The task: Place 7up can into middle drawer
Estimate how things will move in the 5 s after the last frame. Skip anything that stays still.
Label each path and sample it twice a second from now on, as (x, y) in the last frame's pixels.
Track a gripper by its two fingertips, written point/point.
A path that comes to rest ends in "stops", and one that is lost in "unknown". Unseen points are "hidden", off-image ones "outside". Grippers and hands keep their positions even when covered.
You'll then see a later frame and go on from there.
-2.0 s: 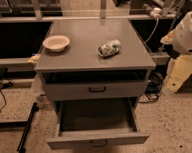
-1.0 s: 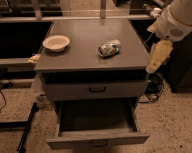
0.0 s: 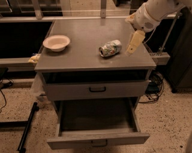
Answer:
crumpled 7up can: (110, 49) (110, 49) (110, 49) (110, 49) (110, 49) (110, 49) (109, 51) (113, 48) (121, 45) (129, 44) (129, 47)
yellow robot gripper: (128, 55)/(125, 20) (122, 55)/(121, 23) (118, 56)/(116, 26) (116, 57)/(113, 28) (114, 58)/(111, 31) (114, 60)/(111, 37) (114, 61)/(112, 42) (119, 55)/(118, 41) (128, 52)/(127, 37) (138, 53)/(136, 37) (138, 55)/(136, 39)

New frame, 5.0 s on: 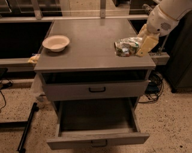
crumpled 7up can: (129, 47) (129, 57) (124, 75) (120, 100) (119, 105) (118, 110) (115, 118) (115, 118) (114, 118) (112, 117) (111, 117)
yellow robot gripper: (138, 55)/(136, 39) (138, 67)/(136, 49) (131, 85)/(131, 68) (125, 108)/(125, 93) (125, 114)/(124, 99) (123, 118)/(122, 104) (120, 125)/(119, 111) (119, 125)/(119, 111) (118, 124)/(117, 110) (116, 123)/(116, 109) (115, 122)/(115, 109)

